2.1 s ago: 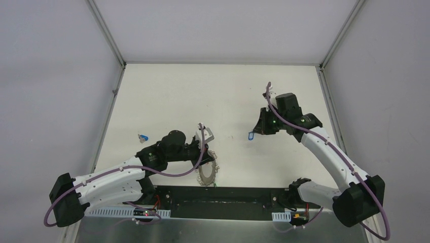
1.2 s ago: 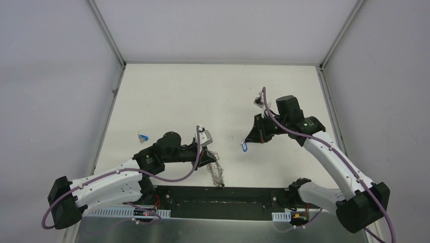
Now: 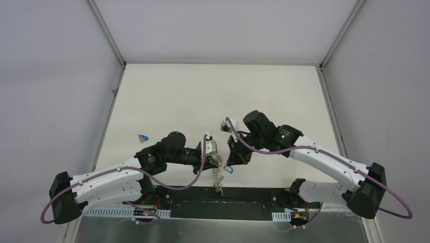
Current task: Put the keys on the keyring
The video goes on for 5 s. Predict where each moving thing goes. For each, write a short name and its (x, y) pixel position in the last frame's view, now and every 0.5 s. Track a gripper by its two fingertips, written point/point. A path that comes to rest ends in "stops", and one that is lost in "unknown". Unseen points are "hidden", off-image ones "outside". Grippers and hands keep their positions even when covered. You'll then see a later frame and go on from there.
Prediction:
robot's left gripper: (219, 165)/(219, 165) (220, 167)/(220, 167) (220, 166)/(220, 166) (221, 167)/(221, 167) (221, 167)/(221, 167) (221, 167)/(221, 167) (221, 166)/(221, 166) (221, 166)/(221, 166) (220, 164)/(220, 164) (222, 161)/(222, 161) (225, 158)/(225, 158)
robot's right gripper: (228, 164)/(228, 164) (225, 164)/(225, 164) (227, 164)/(227, 164) (225, 168)/(225, 168) (224, 167)/(224, 167) (224, 166)/(224, 166) (225, 165)/(225, 165) (225, 165)/(225, 164) (228, 157)/(237, 139) (228, 159)/(236, 138) (226, 160)/(228, 151)

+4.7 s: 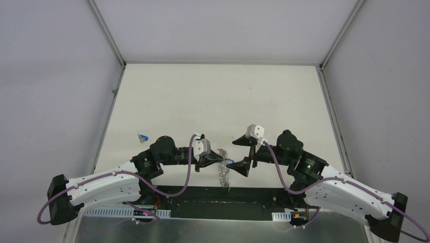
key with blue tag: (229, 161) (231, 164) (231, 165) (231, 166) (231, 165) (233, 165) (235, 165) (236, 165) (236, 167) (237, 167) (234, 164)
robot's right gripper: (226, 165)/(232, 143) (225, 160)/(226, 154) (227, 162)/(227, 157) (227, 159)/(227, 159) (225, 161)/(226, 158) (226, 160)/(226, 160) (229, 159)/(229, 159) (231, 160)/(231, 160) (231, 162)/(231, 162) (232, 162)/(232, 162) (230, 162)/(232, 146)

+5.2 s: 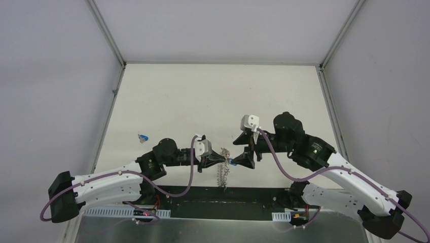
robot's left gripper: (226, 159)/(226, 159) (224, 155)/(224, 155) (224, 154)/(224, 154) (224, 155)/(224, 155) (222, 152)/(223, 157) (221, 149)/(223, 159) (226, 153)/(227, 160) (229, 156)/(229, 159) (230, 159)/(230, 161) (229, 159)/(229, 159) (224, 156)/(224, 156)
robot's right gripper: (231, 160)/(233, 144) (230, 155)/(231, 149) (225, 155)/(225, 151) (224, 155)/(224, 153) (225, 155)/(225, 155) (230, 158)/(230, 158) (230, 159)/(230, 159) (230, 160)/(230, 160) (230, 160)/(230, 160) (229, 160)/(230, 157) (229, 157)/(231, 147)

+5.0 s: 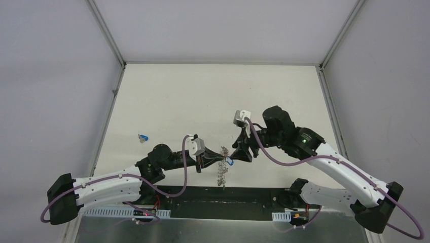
robot's right gripper: (230, 156)/(232, 147) (231, 154)/(231, 147) (229, 155)/(228, 151) (227, 155)/(227, 154) (228, 155)/(228, 155) (228, 156)/(228, 156) (228, 157)/(228, 152) (234, 158)/(234, 148) (227, 154)/(227, 148) (225, 156)/(225, 153) (226, 156)/(226, 156)

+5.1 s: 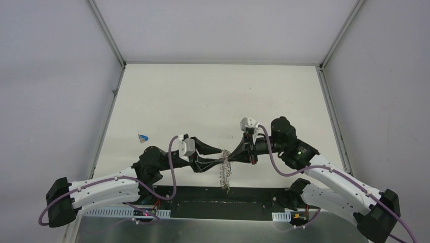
key with blue tag: (228, 166) (234, 164) (236, 166) (237, 166) (236, 164) (232, 161) (231, 157) stops
robot's left gripper: (221, 151)/(223, 159) (225, 149)/(226, 157) (228, 156)/(229, 161) (233, 159)/(233, 162) (233, 160)/(233, 160) (227, 155)/(227, 155) (226, 151)/(226, 151) stops
robot's right gripper: (228, 158)/(228, 158) (231, 157)/(231, 157) (234, 159)/(234, 159) (234, 160)/(234, 160) (234, 163)/(234, 157) (233, 156)/(234, 144) (232, 156)/(233, 146) (231, 153)/(231, 148) (229, 149)/(229, 149) stops

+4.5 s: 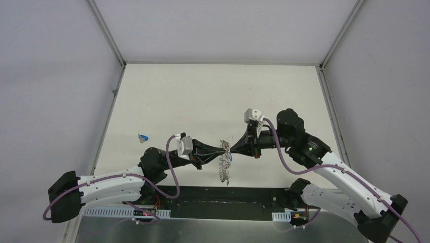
key with blue tag: (230, 156) (231, 157) (231, 157) (231, 157) (230, 159) (230, 159) (229, 161) (233, 161) (237, 163) (236, 167) (236, 167)
robot's left gripper: (224, 150)/(224, 150) (224, 150)/(224, 150) (224, 150)/(224, 150) (224, 149)/(224, 149) (224, 149)/(224, 150) (223, 150)/(223, 150) (224, 150)/(224, 150) (216, 142)/(220, 155) (224, 147)/(226, 157) (230, 158)/(231, 163) (232, 158)/(232, 162)
robot's right gripper: (230, 150)/(230, 150) (228, 151)/(228, 149) (233, 157)/(233, 144) (227, 152)/(227, 148) (226, 151)/(226, 151) (226, 152)/(226, 152) (225, 152)/(225, 152) (231, 153)/(231, 153) (233, 157)/(233, 157) (232, 159)/(232, 159) (233, 160)/(233, 160)

